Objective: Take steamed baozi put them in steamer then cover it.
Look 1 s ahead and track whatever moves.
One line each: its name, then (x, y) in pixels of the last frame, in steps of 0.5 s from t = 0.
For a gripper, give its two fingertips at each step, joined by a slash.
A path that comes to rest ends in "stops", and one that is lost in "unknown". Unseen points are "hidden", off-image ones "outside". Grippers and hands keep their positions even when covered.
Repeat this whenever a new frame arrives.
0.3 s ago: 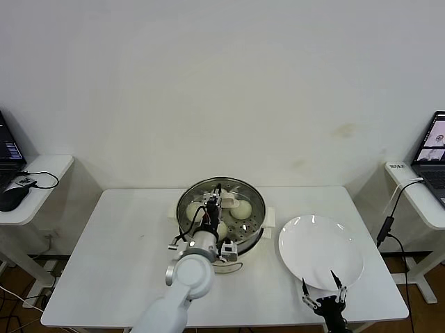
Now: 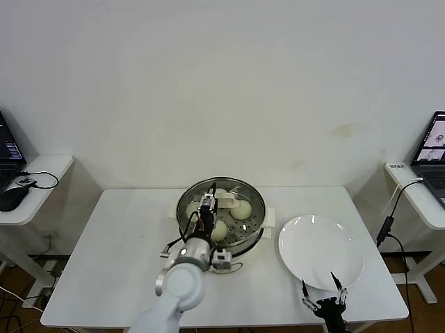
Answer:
robot's left gripper: (216, 184)/(218, 196) (178, 198)/(196, 218) (121, 241)/(153, 248)

